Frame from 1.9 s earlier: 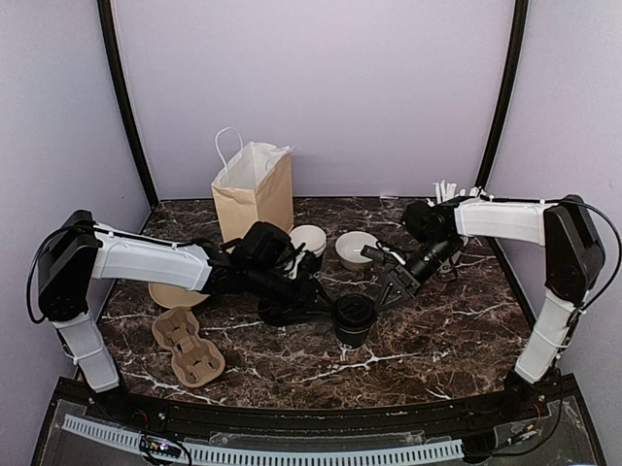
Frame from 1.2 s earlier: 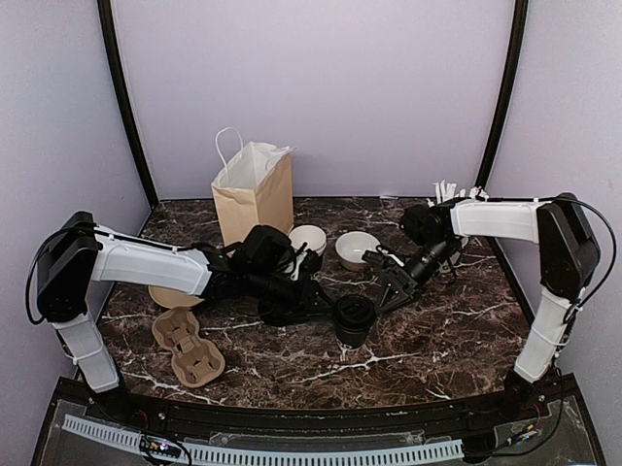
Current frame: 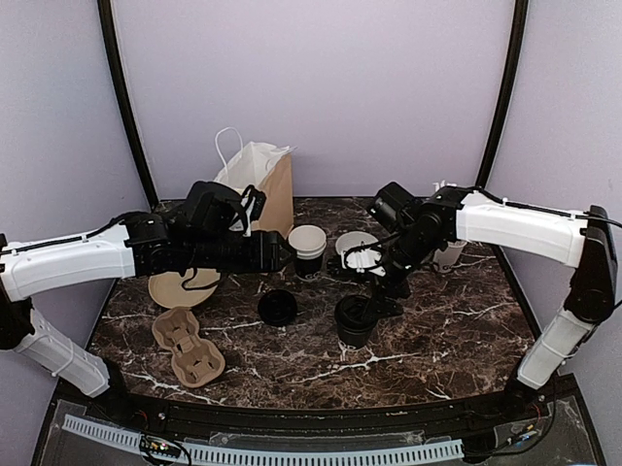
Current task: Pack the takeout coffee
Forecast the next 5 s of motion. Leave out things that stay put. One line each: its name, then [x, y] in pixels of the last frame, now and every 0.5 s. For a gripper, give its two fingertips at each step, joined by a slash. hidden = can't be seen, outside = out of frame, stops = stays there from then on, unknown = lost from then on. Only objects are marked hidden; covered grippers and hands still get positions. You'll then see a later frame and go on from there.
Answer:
black coffee cup with lid: [354, 321] [354, 321] [354, 321] [354, 321] [385, 316] [417, 310] [449, 304] [473, 306] stops
robot's left gripper: [270, 257]/[294, 254] [267, 266]/[292, 263] [267, 268]/[291, 266] [266, 269]/[291, 267] [267, 271]/[291, 268] [268, 270]/[292, 268] [277, 269]/[301, 268] [281, 270]/[304, 270] [301, 236]/[319, 242] [306, 242]/[319, 248] [313, 250]/[319, 253]
robot's right gripper: [365, 320]/[359, 282] [359, 323]/[353, 288] [361, 319]/[355, 283] [361, 329]/[355, 294] [361, 328]/[357, 295] [379, 319]/[377, 289] [455, 304]/[463, 279] [476, 303]/[487, 281] [476, 296]/[488, 270] [464, 303]/[472, 274] [460, 306]/[466, 280]

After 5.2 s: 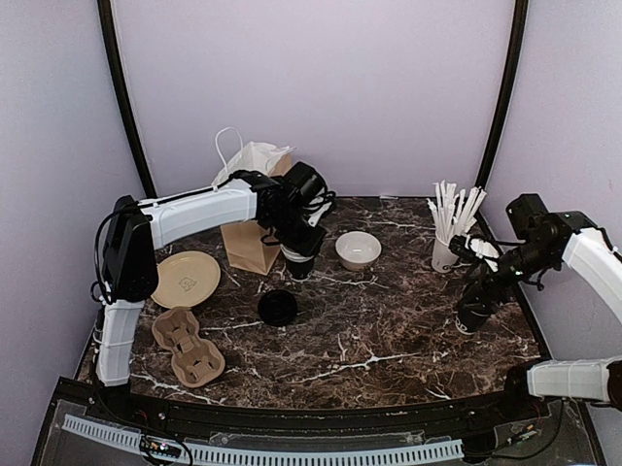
black paper cup with white rim: [299, 252] [300, 252] [298, 251] [310, 251] [320, 246] [327, 238] [324, 236] [325, 237] [316, 227] [297, 237] [282, 247]
stack of black paper cups: [299, 257] [300, 257] [298, 256] [311, 257] [323, 252] [332, 244] [330, 242] [331, 243] [336, 245] [357, 232] [376, 217]
robot's left gripper: [313, 251]/[317, 253] [316, 249]/[317, 250] [310, 248]/[313, 250] [315, 244]/[316, 244] [327, 222]/[328, 222] [331, 221]/[332, 221] [327, 215]/[328, 214] [325, 219]/[326, 219] [315, 209]/[316, 209] [270, 154]/[270, 154] [305, 274]/[306, 275]
robot's right gripper: [458, 307]/[465, 280] [450, 308]/[455, 282] [443, 308]/[448, 283] [432, 309]/[437, 280] [373, 273]/[381, 245] [335, 264]/[342, 236] [339, 276]/[344, 249] [345, 283]/[346, 264] [343, 276]/[345, 255] [360, 295]/[362, 276] [384, 243]/[387, 228]

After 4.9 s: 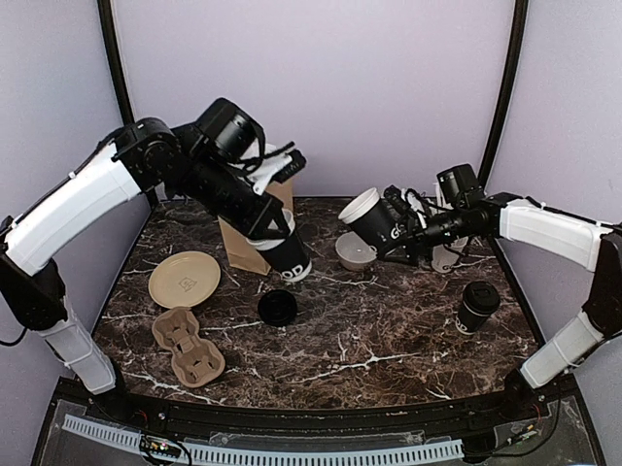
black paper cup with white rim: [282, 247] hidden hidden hidden hidden [345, 334] stops
stack of black paper cups: [374, 220] [381, 207] [385, 198] [382, 205] [379, 213] [378, 218] [378, 218] [375, 216] [327, 223] [306, 233] [309, 241]
robot's left gripper: [286, 234]/[287, 235] [340, 325]/[341, 327] [351, 343]/[352, 345] [361, 300]/[372, 326] [333, 178]/[356, 197] [364, 191]/[378, 205] [364, 198]/[372, 205] [369, 208]/[370, 209] [325, 198]/[326, 198] [313, 235]/[313, 236] [316, 231]/[325, 238]
robot's right gripper: [379, 256]/[382, 240] [390, 230]/[393, 215] [389, 234]/[393, 219] [389, 235]/[393, 220] [386, 247]/[388, 232] [384, 255]/[386, 238] [384, 257]/[383, 238] [383, 258]/[384, 233] [398, 269]/[403, 241] [400, 279]/[404, 251] [400, 280]/[403, 251]

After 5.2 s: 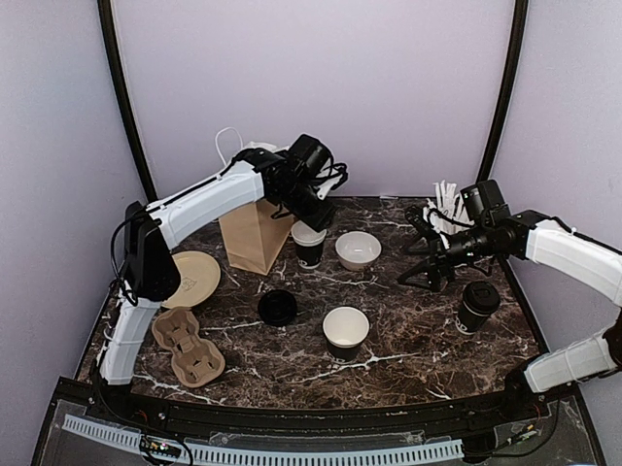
black plastic lid: [278, 306] [278, 306] [278, 306] [278, 306] [278, 306] [277, 292] [300, 217] [313, 195] [318, 189] [319, 188] [323, 193]
robot's left gripper: [318, 216]/[332, 227] [272, 272]/[290, 280] [283, 304]/[299, 309] [290, 308]/[300, 311] [291, 311]/[296, 313] [289, 299]/[292, 301] [310, 211]/[312, 211] [321, 198]/[323, 198] [323, 192]/[324, 193] [324, 192]/[325, 193] [330, 199]/[331, 199]
robot's right gripper: [399, 280]/[403, 252] [400, 283]/[403, 255] [400, 287]/[403, 259] [401, 288]/[404, 259] [401, 288]/[404, 259] [401, 288]/[404, 259] [384, 209]/[388, 194] [343, 181]/[340, 185] [335, 185]/[325, 191] [333, 189]/[320, 196] [333, 192]/[319, 198]

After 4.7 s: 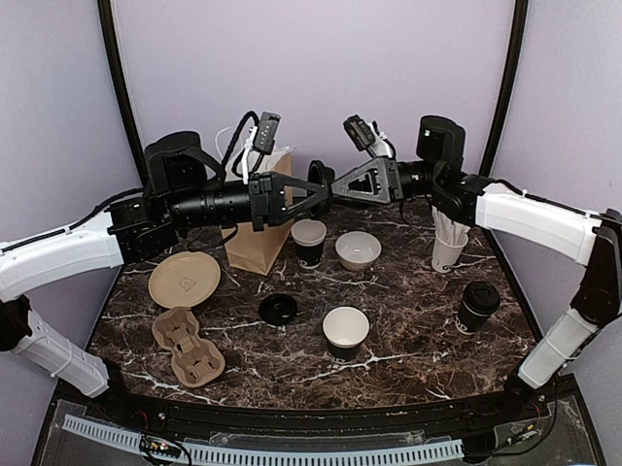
black plastic lid: [320, 188] [325, 195] [324, 196] [328, 202] [342, 242] [352, 299] [353, 315] [349, 317] [347, 319] stops
robot's left gripper: [325, 193]/[326, 194] [330, 199]/[331, 199] [328, 197]/[328, 198] [320, 200]/[328, 205] [263, 215]/[281, 223] [257, 233]/[276, 241] [258, 235]/[277, 244] [257, 240]/[276, 249] [256, 241]/[276, 250] [255, 240]/[275, 249] [249, 244]/[272, 251]
robot's right gripper: [333, 190]/[319, 197] [333, 192]/[318, 199] [335, 192]/[319, 200] [333, 197]/[322, 201] [344, 245]/[344, 225] [363, 316]/[356, 291] [358, 326]/[352, 301] [354, 326]/[348, 301] [352, 330]/[346, 304] [350, 332]/[344, 305] [351, 340]/[342, 304]

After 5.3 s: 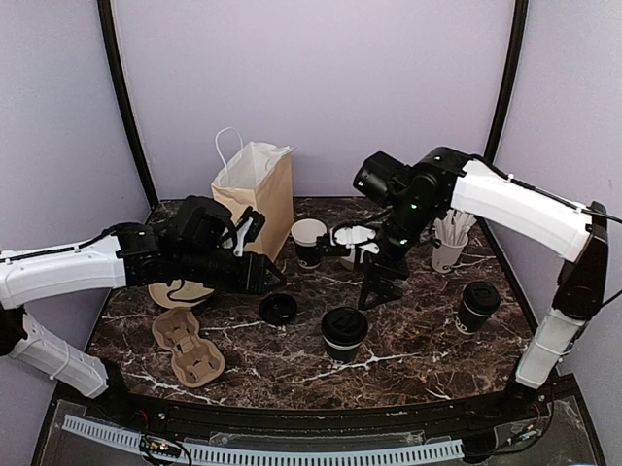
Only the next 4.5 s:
robot's left gripper: [269, 281]/[285, 281] [297, 314]/[310, 310] [309, 324]/[320, 320] [315, 327]/[324, 323] [314, 330]/[321, 328] [317, 327]/[323, 326] [314, 318]/[324, 318] [307, 306]/[327, 305] [305, 342]/[331, 343] [314, 343]/[338, 342]
robot's right gripper: [361, 308]/[358, 270] [371, 313]/[380, 297] [369, 323]/[375, 313] [367, 328]/[373, 321] [366, 331]/[373, 326] [367, 329]/[373, 324] [366, 322]/[372, 313] [371, 317]/[377, 303] [354, 293]/[362, 284] [346, 298]/[353, 291]

